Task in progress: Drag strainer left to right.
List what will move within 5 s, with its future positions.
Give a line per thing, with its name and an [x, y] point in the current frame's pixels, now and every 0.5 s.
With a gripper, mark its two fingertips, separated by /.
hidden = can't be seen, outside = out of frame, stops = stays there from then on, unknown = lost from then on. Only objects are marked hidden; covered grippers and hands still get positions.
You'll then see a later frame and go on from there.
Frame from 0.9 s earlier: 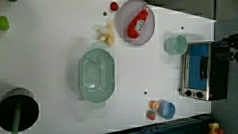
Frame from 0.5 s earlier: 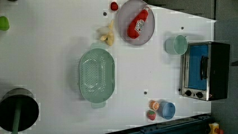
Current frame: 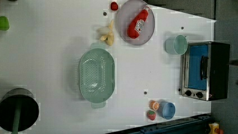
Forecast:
green oval strainer: [97, 76] [97, 76] [97, 76] [97, 75] [99, 73] [99, 73] [103, 74] [117, 73] [134, 72] [146, 73] [152, 73]
black robot gripper: [229, 63]/[237, 83] [166, 69]/[174, 90] [108, 74]/[114, 97] [96, 74]/[100, 94] [100, 64]/[101, 81] [101, 61]/[102, 79] [105, 63]/[106, 80] [121, 62]/[121, 79] [136, 60]/[138, 76] [146, 62]/[148, 77] [152, 63]/[154, 77]

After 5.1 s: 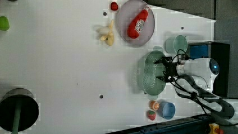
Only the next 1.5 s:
black robot gripper: [154, 63]/[156, 77] [158, 60]/[162, 75] [167, 62]/[173, 77] [184, 63]/[192, 78]

